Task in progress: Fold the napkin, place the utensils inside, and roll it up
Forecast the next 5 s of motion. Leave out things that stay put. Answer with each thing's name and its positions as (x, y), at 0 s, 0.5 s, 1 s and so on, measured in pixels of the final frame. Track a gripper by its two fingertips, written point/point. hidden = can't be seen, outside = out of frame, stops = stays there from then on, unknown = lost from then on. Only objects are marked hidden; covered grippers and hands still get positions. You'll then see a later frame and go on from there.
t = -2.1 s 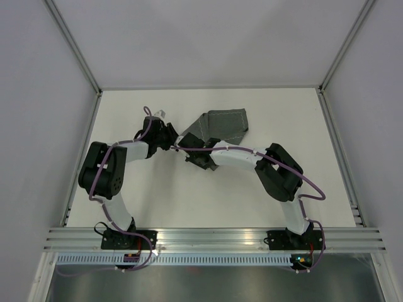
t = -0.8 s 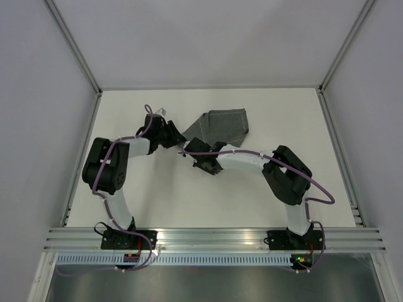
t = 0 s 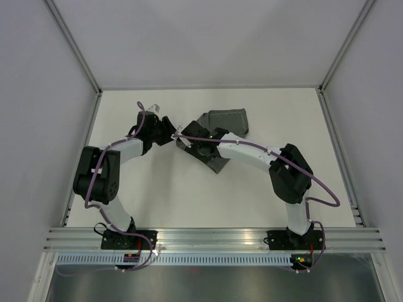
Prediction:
robot's left gripper: (174, 138)/(181, 135) (172, 152)/(179, 148) (180, 152)/(186, 148) (181, 148)/(186, 144) (184, 145)/(185, 145) (186, 144)/(186, 144) (186, 145)/(186, 145) (186, 144)/(186, 144) (185, 144)/(186, 144) (185, 144)/(188, 141) (184, 140)/(189, 137)
robot's right gripper: (205, 157)/(209, 150) (206, 158)/(212, 149) (208, 160)/(211, 154) (208, 159)/(211, 155) (209, 161)/(212, 156) (209, 153)/(209, 153) (211, 148)/(211, 147) (217, 159)/(218, 159) (217, 165)/(217, 165) stops

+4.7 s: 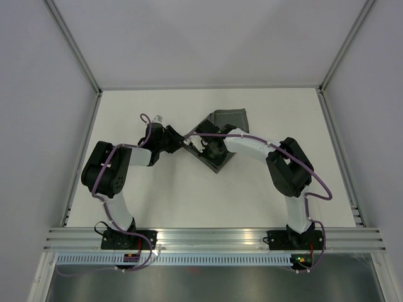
dark grey cloth napkin: (217, 137) (217, 137) (217, 137) (217, 137) (217, 137) (217, 137) (217, 137) (217, 140) (218, 154) (223, 163) (223, 163)
robot's left gripper: (184, 143)/(188, 140) (182, 141)/(187, 136) (174, 137)/(179, 132) (161, 117)/(167, 112) (159, 119)/(166, 114) (159, 119)/(165, 114) (159, 120)/(166, 114) (158, 131)/(164, 126) (176, 142)/(185, 144) (205, 153)/(211, 163) (211, 168)/(214, 179)
robot's right gripper: (216, 166)/(216, 166) (214, 166)/(216, 164) (207, 160)/(212, 153) (196, 161)/(202, 151) (199, 161)/(204, 151) (199, 158)/(204, 151) (201, 155)/(202, 153) (204, 159)/(205, 158) (211, 175)/(211, 174) (216, 185)/(216, 184) (216, 185)/(216, 185)

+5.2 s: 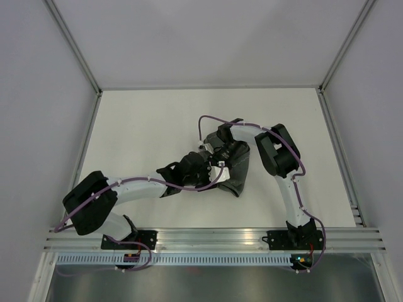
dark grey cloth napkin: (223, 163) (223, 163) (223, 163) (224, 162) (225, 162) (223, 157) (222, 156) (221, 156) (219, 157) stops
robot's left gripper: (212, 171)/(214, 183) (213, 176)/(215, 189) (213, 173)/(214, 185) (213, 174)/(214, 186) (215, 182)/(215, 183) (217, 180)/(217, 181) (218, 181)/(218, 182) stops
robot's right gripper: (216, 185)/(216, 185) (216, 185)/(216, 185) (216, 185)/(217, 184) (216, 185)/(217, 184) (217, 184)/(218, 184) (221, 174)/(224, 170) (241, 146)/(246, 142) (248, 158)/(252, 148) (228, 186)/(229, 170) (226, 188)/(227, 172) (224, 183)/(225, 172)

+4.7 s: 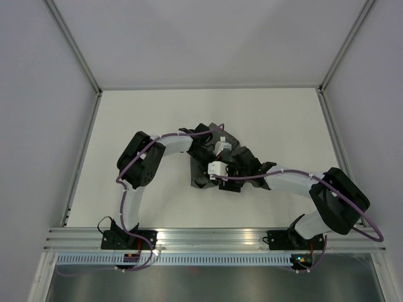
robot's left gripper: (217, 184)/(217, 184) (217, 182)/(217, 182) (217, 181)/(217, 181) (215, 182)/(217, 182) (212, 178)/(215, 178) (213, 163)/(217, 164) (212, 159)/(214, 162) (219, 169)/(224, 182) (219, 173)/(221, 184) (223, 179)/(223, 181) (224, 180)/(224, 180)
robot's right gripper: (225, 187)/(226, 172) (224, 181)/(225, 171) (225, 178)/(226, 175) (224, 178)/(224, 176) (222, 174)/(222, 174) (225, 177)/(225, 177) (225, 177)/(225, 177) (226, 177)/(226, 177) (227, 178)/(227, 178) (228, 177)/(228, 177) (228, 173)/(230, 175)

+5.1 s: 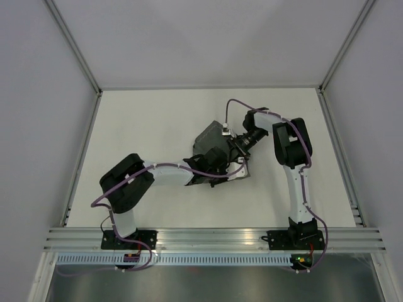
dark grey cloth napkin: (219, 154) (217, 157) (215, 159) (214, 162) (214, 163) (214, 163) (214, 162) (216, 159) stops
robot's left gripper: (225, 179)/(225, 179) (222, 180)/(222, 180) (221, 182)/(221, 182) (220, 185)/(220, 185) (220, 185)/(220, 185) (220, 186)/(220, 186) (218, 183)/(219, 183) (207, 164)/(209, 165) (189, 148)/(193, 150) (210, 163)/(213, 168) (217, 170)/(219, 176)
robot's right gripper: (229, 169)/(232, 169) (248, 145)/(253, 143) (237, 178)/(240, 166) (223, 193)/(222, 180) (221, 190)/(221, 180) (221, 185)/(221, 182) (222, 184)/(221, 181) (223, 181)/(223, 178) stops

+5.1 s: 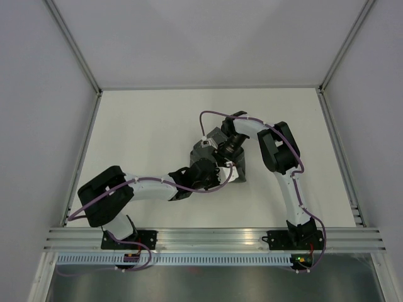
robot's left gripper: (218, 172)/(220, 178) (218, 176)/(220, 183) (218, 174)/(220, 181) (215, 171)/(218, 180) (219, 177)/(219, 177) (223, 178)/(223, 178) stops
robot's right gripper: (221, 180)/(221, 179) (222, 179)/(222, 179) (222, 179)/(223, 178) (222, 179)/(223, 178) (223, 179)/(224, 178) (226, 176)/(228, 175) (242, 145)/(245, 142) (244, 161)/(247, 153) (231, 183)/(232, 170) (231, 184)/(232, 174) (230, 180)/(230, 176)

